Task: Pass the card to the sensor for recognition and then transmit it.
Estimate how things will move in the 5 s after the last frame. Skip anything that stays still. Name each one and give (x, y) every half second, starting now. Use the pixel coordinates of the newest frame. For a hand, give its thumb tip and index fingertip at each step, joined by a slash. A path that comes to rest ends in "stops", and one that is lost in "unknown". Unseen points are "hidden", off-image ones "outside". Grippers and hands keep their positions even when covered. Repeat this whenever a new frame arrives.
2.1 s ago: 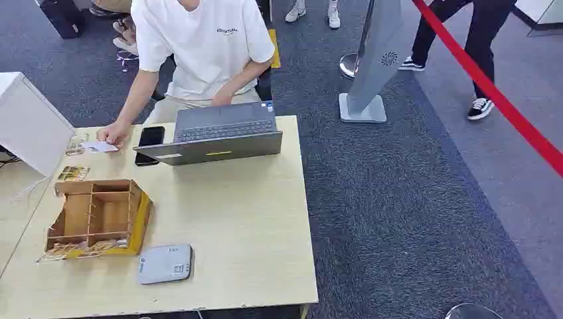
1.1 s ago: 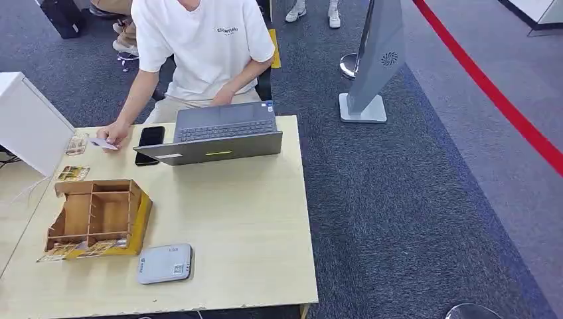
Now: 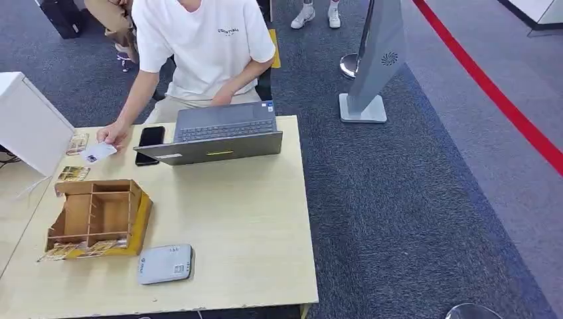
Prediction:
white ID card: (99, 152) (102, 143) (99, 153) (100, 151) (101, 148) (78, 152) (49, 175) (67, 172) (72, 167) (74, 162) (82, 162)
gray robot hand: outside outside outside outside outside (26, 234)/(0, 222) (58, 191)/(16, 161) (75, 176)/(53, 130) (77, 170)/(65, 133) (75, 165)/(71, 144) (81, 165)/(82, 150)
human hand on the left: (108, 144)/(99, 142) (108, 143)/(98, 139) (107, 144)/(99, 142) (107, 144)/(99, 142) (107, 144)/(99, 142) (83, 144)/(84, 148) (50, 161)/(58, 165) (64, 160)/(71, 166) (70, 156)/(76, 162) (75, 152)/(79, 158) (90, 147)/(91, 151)

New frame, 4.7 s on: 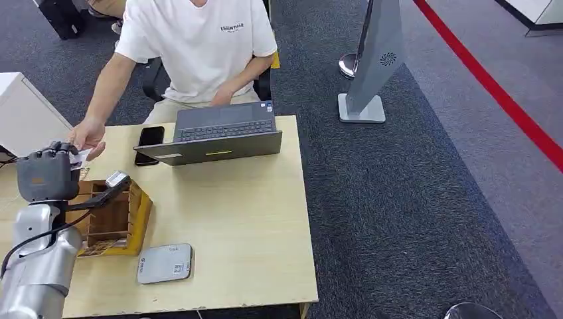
white ID card: (75, 160) (86, 163) (120, 174) (169, 191) (182, 241) (179, 252) (179, 256) (175, 253) (171, 248) (171, 242) (169, 230)
gray robot hand: (74, 163)/(74, 149) (86, 167)/(88, 151) (118, 178)/(121, 162) (163, 194)/(168, 178) (177, 241)/(183, 226) (174, 251)/(180, 238) (173, 254)/(179, 242) (171, 251)/(177, 240) (168, 246)/(173, 234) (167, 241)/(173, 229) (165, 231)/(170, 217)
human hand on the left: (77, 150)/(81, 156) (99, 145)/(97, 148) (105, 138)/(104, 141) (101, 131)/(106, 136) (172, 2)/(183, 9) outside (172, 0)/(186, 1) (184, 48)/(193, 58) (192, 77)/(199, 89) (195, 88)/(202, 101) (187, 91)/(194, 103)
human hand on the right: (213, 102)/(215, 109) (210, 102)/(211, 109) (207, 102)/(208, 109) (204, 102)/(205, 109) (175, 2)/(175, 13) outside outside (180, 55)/(173, 62) (186, 73)/(181, 81) (190, 87)/(185, 95) (189, 87)/(185, 94)

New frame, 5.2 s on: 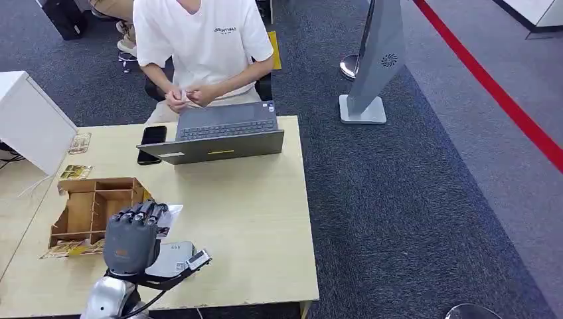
white ID card: (165, 220) (158, 201) (95, 100) (95, 103) (95, 105) (95, 108) hidden hidden (109, 160) stops
gold patterned card: (62, 250) (62, 250) hidden hidden hidden (60, 249) (60, 249) (60, 249) (63, 246) (76, 232) (78, 231)
wooden desk organizer: (101, 217) (101, 217) (99, 217) (99, 217) (99, 217) (99, 217) (99, 217) (99, 217) (102, 214) (110, 201) (113, 200)
gray robot hand: (160, 222)/(165, 208) (153, 203)/(157, 188) (91, 103)/(91, 88) (92, 110)/(89, 85) (94, 116)/(87, 82) (99, 125)/(89, 82) (117, 141)/(108, 96) (135, 156)/(126, 111) (163, 202)/(159, 163) (165, 229)/(160, 192) (156, 241)/(151, 205)
human hand on the left: (179, 95)/(187, 105) (123, 120)/(126, 128) (95, 89)/(98, 106) (93, 94)/(96, 108) (92, 99)/(95, 110) (93, 107)/(95, 115) (105, 126)/(99, 133) (116, 144)/(103, 150) (121, 163)/(91, 182) (129, 154)/(114, 165) (131, 138)/(122, 147)
human hand on the right: (188, 89)/(186, 96) (211, 102)/(212, 109) (208, 101)/(209, 108) (208, 102)/(207, 108) (207, 102)/(205, 108) (207, 102)/(203, 108) (207, 102)/(203, 109) (208, 102)/(203, 109) (211, 98)/(207, 105) (216, 94)/(210, 101) (216, 95)/(210, 102)

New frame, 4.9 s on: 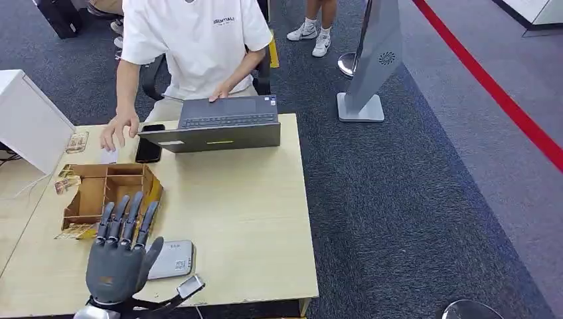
gray robot hand: (160, 238)/(155, 203) (140, 252)/(135, 213) (121, 265)/(115, 224) (112, 263)/(108, 221) (109, 255)/(105, 213) (113, 245)/(106, 203) (111, 237)/(103, 194) (99, 236)/(90, 190) (94, 239)/(84, 194) (100, 238)/(93, 193) (105, 237)/(101, 193)
human hand on the left: (132, 137)/(122, 146) (127, 143)/(119, 152) (121, 149)/(115, 157) stops
human hand on the right: (216, 94)/(209, 101) (218, 96)/(212, 103) (220, 98)/(215, 105) (219, 97)/(214, 104) (219, 97)/(215, 103) (235, 95)/(236, 102) (267, 95)/(277, 102) (267, 93)/(274, 100) (219, 95)/(217, 102) (215, 96)/(214, 104) (210, 97)/(210, 105)

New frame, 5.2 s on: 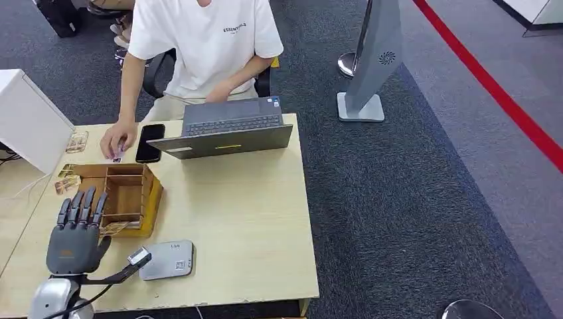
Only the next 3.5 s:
gold patterned card: (114, 228) (114, 228) (114, 226) (115, 226) (146, 216) (163, 181) (117, 75) (105, 76)
gray robot hand: (107, 236)/(105, 193) (107, 235)/(106, 200) (105, 233)/(106, 223) (105, 233)/(106, 222) (135, 226)/(140, 217) (150, 194)/(153, 185) (105, 82)/(107, 72) (95, 81)/(96, 68)
human hand on the left: (123, 149)/(116, 155) (123, 149)/(116, 155) (123, 149)/(117, 155) (123, 149)/(117, 154) (123, 147)/(116, 153) (129, 133)/(118, 143) (138, 96)/(128, 107) (101, 70)/(103, 80)

